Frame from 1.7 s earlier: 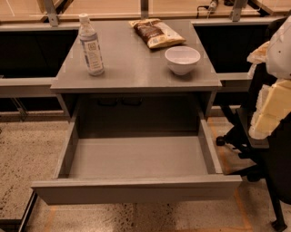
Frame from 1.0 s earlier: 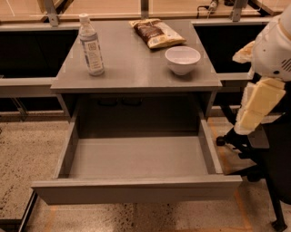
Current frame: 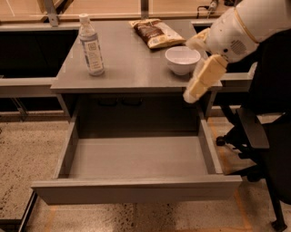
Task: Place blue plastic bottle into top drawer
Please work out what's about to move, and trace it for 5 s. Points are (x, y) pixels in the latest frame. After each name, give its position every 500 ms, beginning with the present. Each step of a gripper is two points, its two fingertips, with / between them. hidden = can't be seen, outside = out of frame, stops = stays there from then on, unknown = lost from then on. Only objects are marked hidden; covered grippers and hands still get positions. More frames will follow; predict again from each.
robot gripper: (188, 98)/(187, 44) (187, 98)/(190, 45) (172, 89)/(180, 38) (145, 73)/(156, 24) (130, 58)/(140, 8) (116, 59)/(129, 11) (102, 57)/(117, 12) (91, 55)/(105, 14) (83, 58)/(95, 21) (82, 54)/(93, 23) (81, 50)/(91, 25)

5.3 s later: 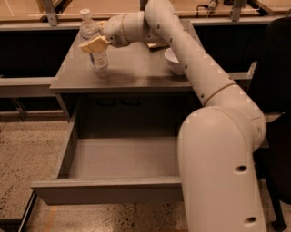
clear plastic bottle with blue label: (94, 43) (105, 46) (116, 49) (131, 70) (129, 74) (133, 90) (140, 116) (140, 117) (140, 123) (143, 135) (148, 141)
robot gripper: (81, 47)/(90, 26) (92, 51)/(102, 29) (102, 55)/(115, 33) (116, 75)/(129, 54) (115, 80)/(128, 57) (118, 95)/(132, 74) (125, 119)/(138, 101) (125, 121)/(138, 102) (124, 127)/(137, 108) (128, 139)/(141, 120) (134, 145)/(146, 128)

